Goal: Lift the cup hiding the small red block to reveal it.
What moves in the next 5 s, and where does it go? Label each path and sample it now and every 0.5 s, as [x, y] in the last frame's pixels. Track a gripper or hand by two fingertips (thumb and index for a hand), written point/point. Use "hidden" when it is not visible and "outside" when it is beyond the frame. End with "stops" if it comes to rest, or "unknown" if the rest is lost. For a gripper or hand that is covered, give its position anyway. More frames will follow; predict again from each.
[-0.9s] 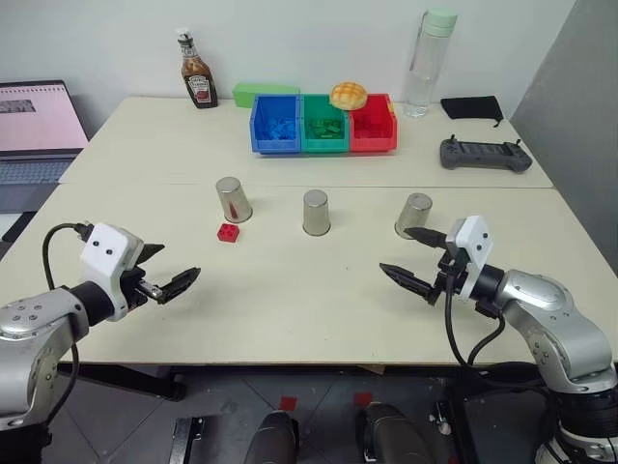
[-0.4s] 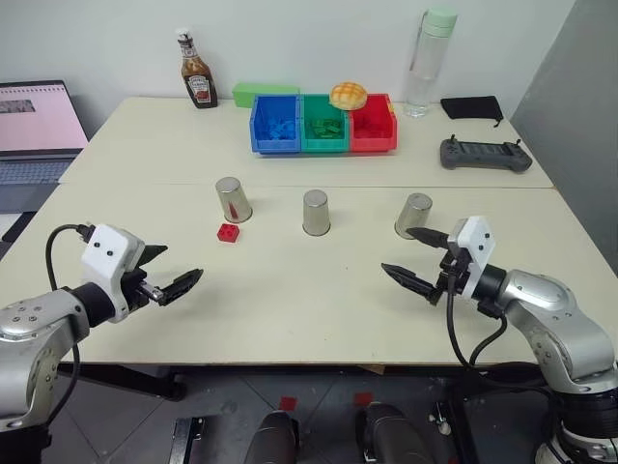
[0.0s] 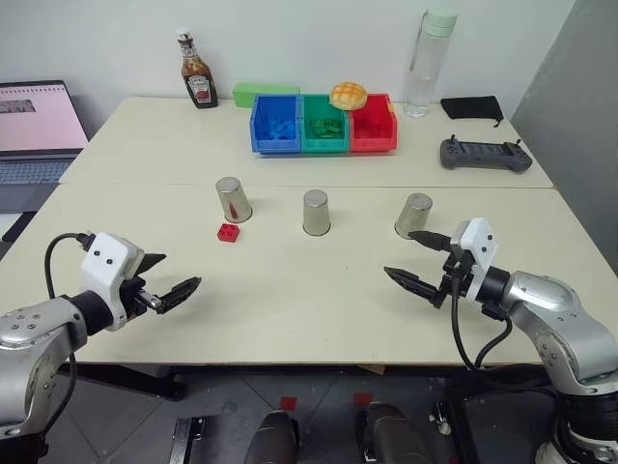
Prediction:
small red block: [228, 233] [228, 233] [228, 233] hidden hidden hidden hidden hidden hidden hidden [326, 223]
steel cup: [234, 200] [234, 200] [230, 195] [230, 201] [307, 213] [326, 216] [326, 216] [324, 215] [325, 215] [323, 213] [343, 192]
steel cup: [316, 213] [316, 213] [316, 213] [304, 226] [236, 219] [219, 216] [218, 216] [215, 216] [216, 216] [213, 217] [219, 215]
left gripper: [166, 255]/[202, 278] [165, 253]/[201, 276] [163, 250]/[199, 272] [167, 243]/[203, 266] [169, 241]/[205, 265] [171, 239]/[206, 263] [176, 240]/[211, 265] [198, 234]/[229, 263] [207, 235]/[237, 264] [212, 239]/[240, 269] [237, 237]/[262, 270]
right gripper: [408, 234]/[383, 268] [409, 235]/[385, 269] [410, 236]/[386, 269] [409, 238]/[386, 271] [408, 238]/[385, 272] [405, 237]/[382, 270] [383, 234]/[360, 266] [347, 205]/[318, 230] [327, 196]/[305, 215] [325, 196]/[307, 213] [349, 178]/[327, 192]
hand on the left: outside outside [233, 196]/[218, 171] [239, 208]/[218, 181] [320, 220]/[292, 213] outside outside outside outside outside outside
hand on the right: outside outside [314, 193]/[295, 160] [315, 231]/[285, 212] [252, 223]/[208, 219] [489, 160]/[488, 154] outside outside outside outside outside

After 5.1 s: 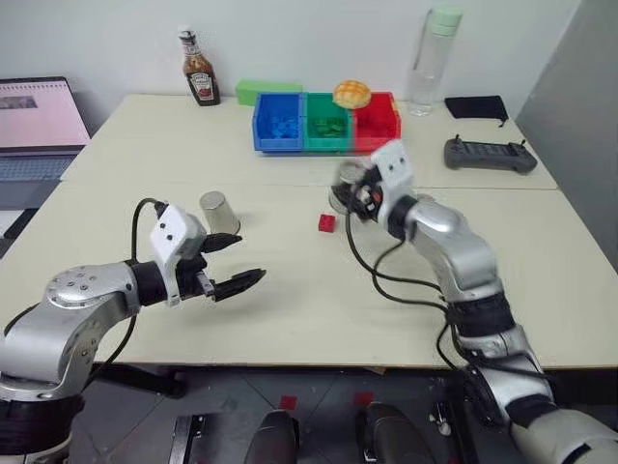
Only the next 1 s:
steel cup: [347, 188] [354, 218] [355, 218]
right gripper: [353, 174]/[331, 188] [357, 199]/[338, 215] [381, 172]/[349, 198]

